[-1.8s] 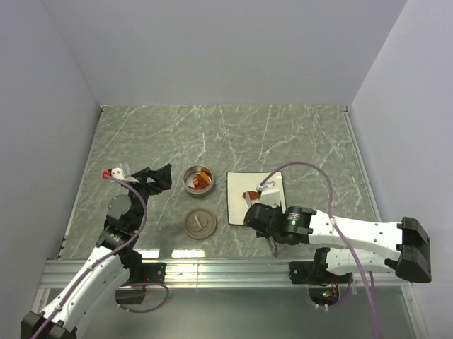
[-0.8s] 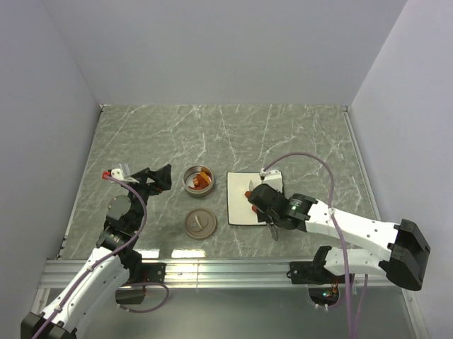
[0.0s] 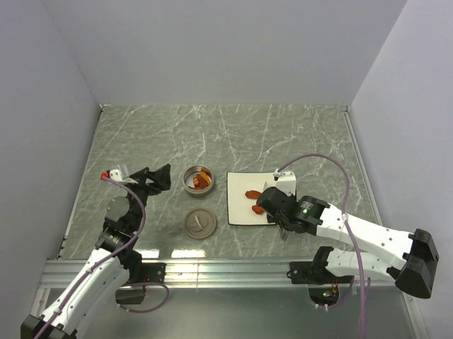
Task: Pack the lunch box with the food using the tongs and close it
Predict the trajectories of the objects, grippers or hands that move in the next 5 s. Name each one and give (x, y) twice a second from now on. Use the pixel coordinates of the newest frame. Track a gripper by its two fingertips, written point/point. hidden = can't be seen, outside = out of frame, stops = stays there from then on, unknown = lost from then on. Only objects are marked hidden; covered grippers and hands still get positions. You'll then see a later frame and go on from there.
metal tongs: (276, 210) (278, 216) (278, 215) (272, 213) (263, 200) (264, 204) (264, 205) (263, 205) (263, 206) (262, 204) (244, 194)
robot's right gripper: (272, 212)/(284, 211) (272, 219)/(283, 218) (273, 220)/(283, 218) (271, 214)/(279, 213) (259, 201)/(267, 200) (263, 209)/(273, 207) (260, 208)/(270, 206) (260, 209)/(271, 207) (261, 210)/(271, 208) (262, 208)/(269, 207) (252, 195)/(259, 194)

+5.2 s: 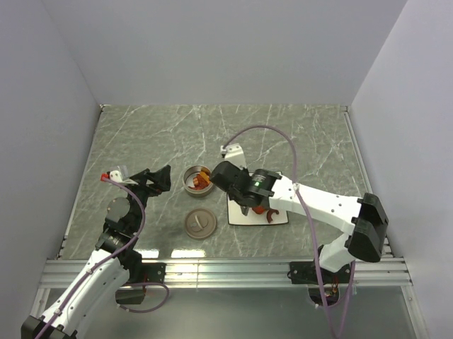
metal tongs: (234, 189) (234, 191) (243, 195) (244, 194) (245, 194) (244, 196) (242, 192) (225, 187) (212, 190) (234, 195) (262, 214)
pink striped meat piece: hidden hidden hidden hidden hidden hidden hidden (212, 169) (195, 185) stops
robot's right gripper: (234, 188)/(240, 187) (231, 193)/(243, 189) (241, 198)/(253, 194) (239, 196)/(251, 193) (241, 196)/(252, 193) (241, 198)/(249, 195) (241, 193)/(248, 191) (216, 187)/(223, 184) (210, 193)/(220, 188) (232, 195)/(244, 191) (259, 216)/(271, 213)

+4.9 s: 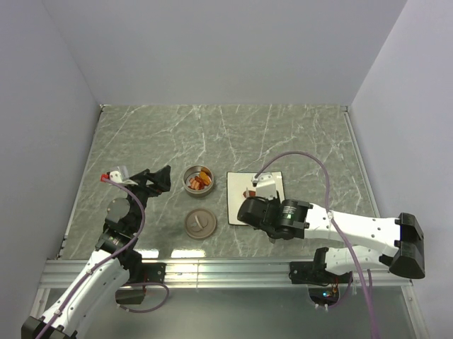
metal tongs: (261, 214) (265, 216) (262, 214) (260, 213) (257, 208) (247, 195) (219, 187) (212, 186) (213, 187) (237, 201) (262, 227)
orange-brown chicken wing: (250, 194) (250, 194) (249, 191) (247, 189) (242, 187) (231, 176) (202, 175) (197, 178) stops
robot's right gripper: (257, 216)/(270, 213) (260, 217)/(273, 214) (255, 216)/(267, 212) (258, 215)/(264, 213) (255, 208)/(260, 206) (245, 196)/(249, 194) (217, 188)/(221, 186) (208, 190)/(216, 185) (207, 188)/(216, 183) (233, 200)/(244, 196) (259, 229)/(270, 226)

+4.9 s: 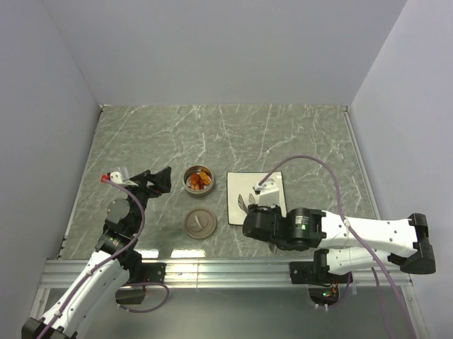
metal tongs: (260, 224) (270, 236) (275, 241) (271, 232) (267, 227) (265, 224) (262, 218) (247, 205) (226, 193) (216, 192) (215, 191)
red-orange chicken drumstick: hidden (261, 208) (261, 208) (263, 203) (261, 199) (259, 196) (256, 192) (239, 180) (214, 170) (203, 173) (202, 178)
robot's right gripper: (254, 224)/(265, 220) (265, 238)/(276, 236) (268, 240)/(280, 238) (266, 231)/(277, 230) (261, 225)/(273, 224) (259, 224)/(271, 222) (263, 223)/(270, 222) (248, 204)/(255, 203) (221, 193)/(228, 190) (213, 192)/(220, 189) (212, 193)/(221, 188)

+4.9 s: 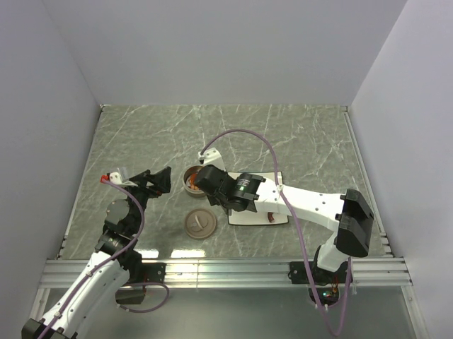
metal tongs: (213, 192) (220, 189) (227, 188) (257, 217) (277, 232) (282, 237) (283, 239) (275, 233) (252, 209) (224, 186) (210, 184)
dark red curved tentacle: (272, 215) (272, 215) (272, 215) hidden hidden (273, 214) (275, 214) (268, 208) (242, 185) (210, 166) (195, 167)
robot's right gripper: (212, 193)/(221, 189) (211, 192)/(221, 187) (223, 186)/(234, 182) (253, 218)/(263, 215) (275, 232)/(285, 231) (276, 236)/(286, 235) (280, 238)/(286, 237) (274, 234)/(279, 233) (255, 209)/(260, 208) (214, 182)/(219, 180) (207, 184)/(211, 181)

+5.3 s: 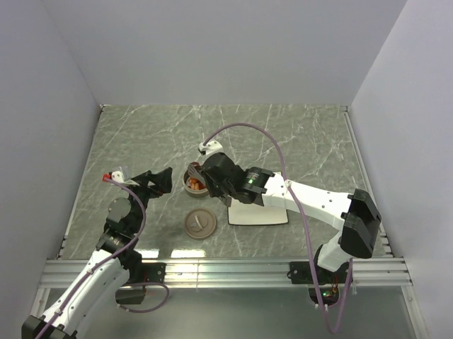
metal tongs: (210, 186) (214, 188) (215, 189) (217, 185) (237, 181) (276, 178) (291, 173) (297, 171) (301, 179) (302, 182) (300, 184)
robot's right gripper: (208, 186)/(212, 183) (213, 189)/(217, 187) (212, 190)/(220, 186) (213, 187)/(222, 183) (232, 181)/(241, 178) (273, 177)/(283, 177) (294, 175)/(303, 177) (293, 172)/(302, 174) (300, 181)/(310, 183) (301, 183)/(313, 186) (298, 185)/(315, 187)

